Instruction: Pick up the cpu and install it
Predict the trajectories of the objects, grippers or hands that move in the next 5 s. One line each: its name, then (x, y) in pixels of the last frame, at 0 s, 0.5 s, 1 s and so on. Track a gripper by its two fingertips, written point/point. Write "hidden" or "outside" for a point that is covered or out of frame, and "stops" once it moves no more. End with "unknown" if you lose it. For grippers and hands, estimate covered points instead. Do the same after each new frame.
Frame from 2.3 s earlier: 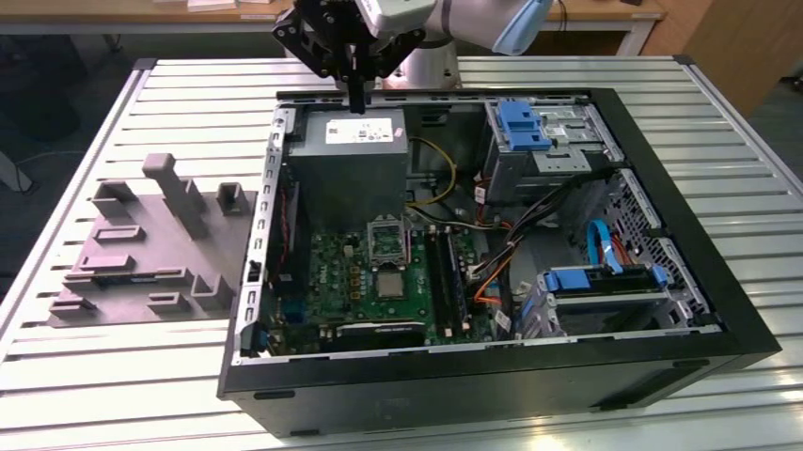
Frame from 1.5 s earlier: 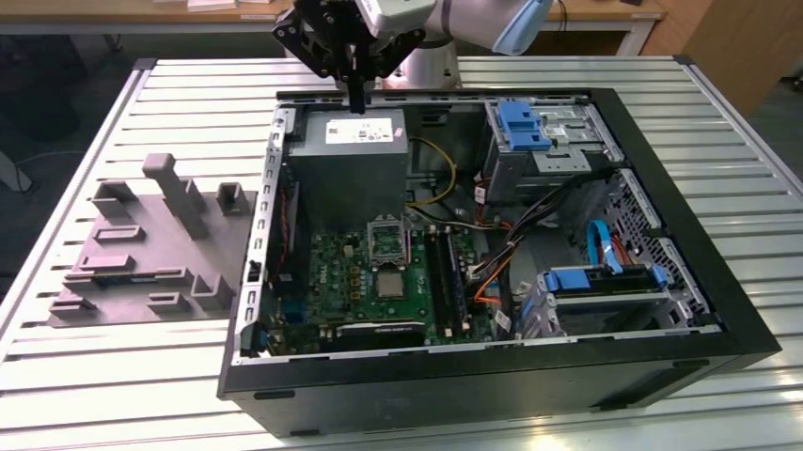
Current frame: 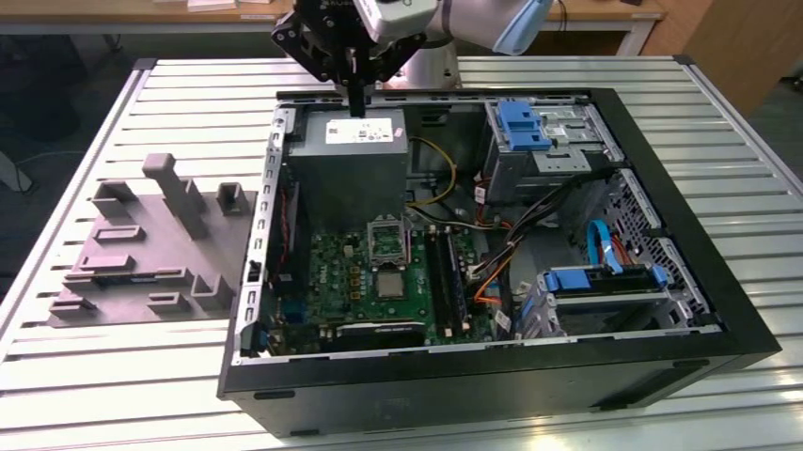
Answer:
gripper: (360, 115)/(360, 115) (360, 116)/(360, 116) (361, 117)/(360, 117) (361, 117)/(360, 117) (361, 117)/(360, 117) (361, 121)/(360, 121) (361, 123)/(360, 123) (361, 127)/(360, 127) (361, 129)/(360, 129) stops

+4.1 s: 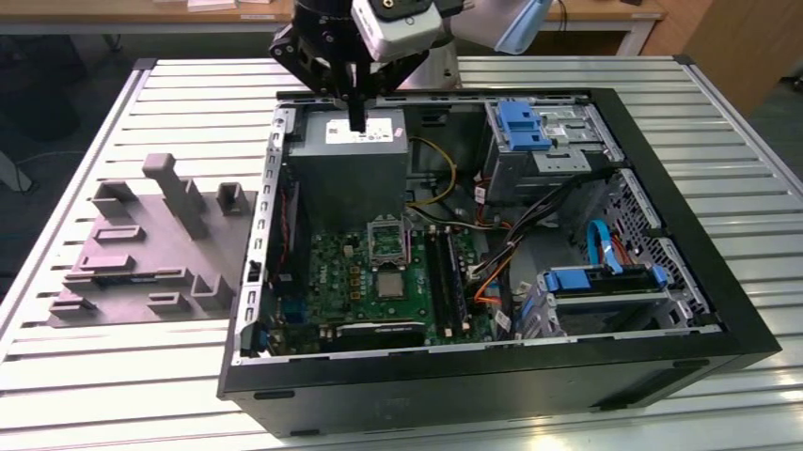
gripper: (361, 129)/(360, 129) (361, 131)/(361, 131) (362, 135)/(361, 135) (362, 139)/(361, 139) (363, 142)/(363, 142) (366, 144)/(365, 144) (366, 144)/(365, 144) (366, 145)/(365, 145) (366, 151)/(366, 151) (370, 157)/(369, 157) (373, 160)/(372, 160)

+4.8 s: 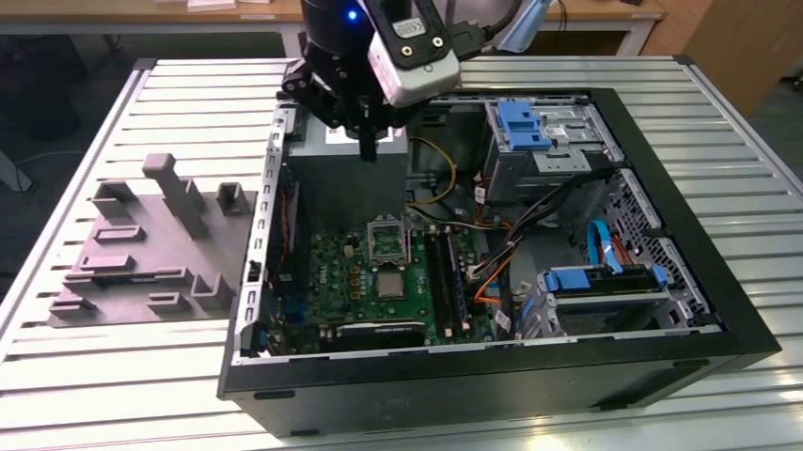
gripper: (372, 158)/(372, 158) (373, 165)/(373, 165) (376, 174)/(375, 174) (380, 178)/(380, 178) (385, 180)/(384, 180) (385, 180)/(385, 180) (390, 189)/(390, 189) (397, 197)/(397, 197) stops

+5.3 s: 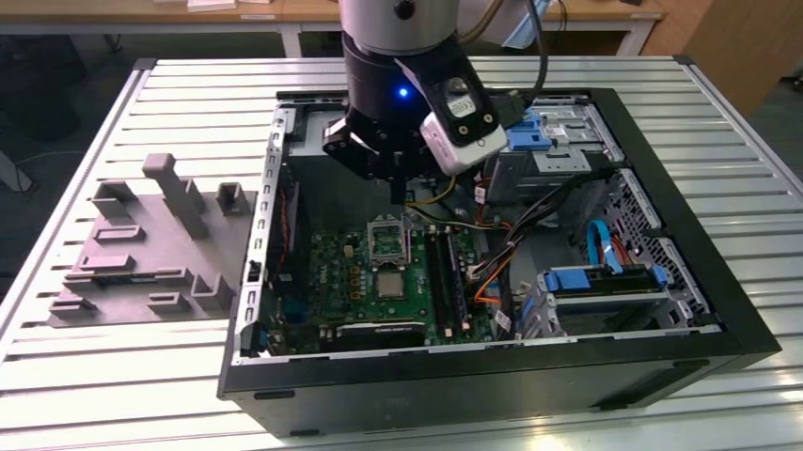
gripper: (402, 201)/(401, 201) (406, 206)/(405, 206) (408, 211)/(407, 211) (409, 216)/(408, 216) (410, 220)/(409, 220) (410, 221)/(409, 221) (410, 222)/(409, 222) (410, 222)/(409, 222) (414, 221)/(405, 222) (422, 221)/(397, 223) (421, 221)/(398, 223)

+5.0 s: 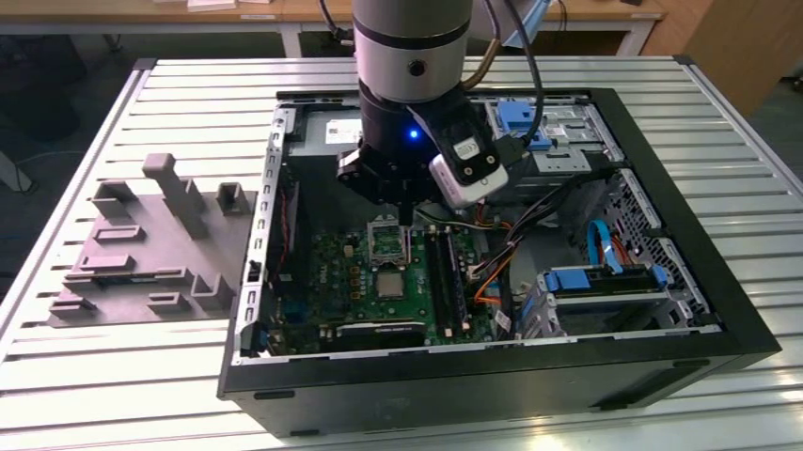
gripper: (421, 221)/(398, 223) (410, 222)/(409, 223) (410, 223)/(409, 223) (410, 223)/(409, 223) (410, 223)/(410, 223) (416, 223)/(415, 223) (416, 223)/(415, 223) (415, 223)/(415, 223) (415, 223)/(414, 223) (415, 214)/(414, 214) (414, 215)/(413, 215)

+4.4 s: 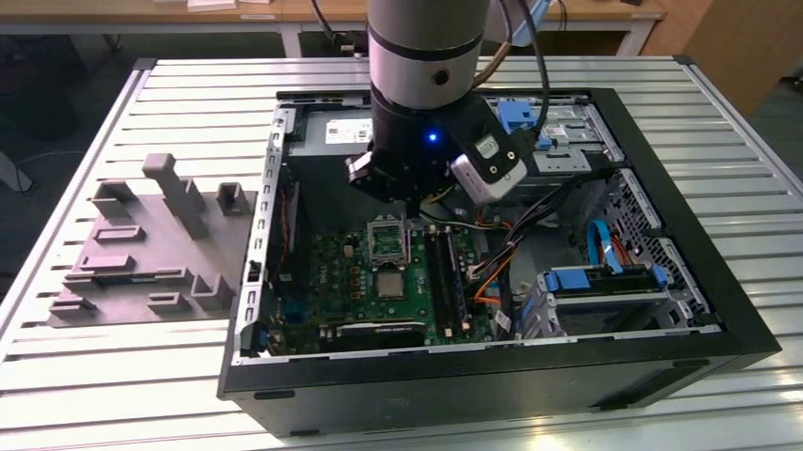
gripper: (415, 215)/(414, 215) (414, 214)/(414, 215) (413, 216)/(412, 216) (414, 219)/(414, 219) (417, 222)/(417, 222) (422, 224)/(421, 224) (424, 223)/(424, 223) (424, 223)/(424, 223) (425, 223)/(423, 223) (432, 220)/(416, 226) (432, 221)/(416, 226)

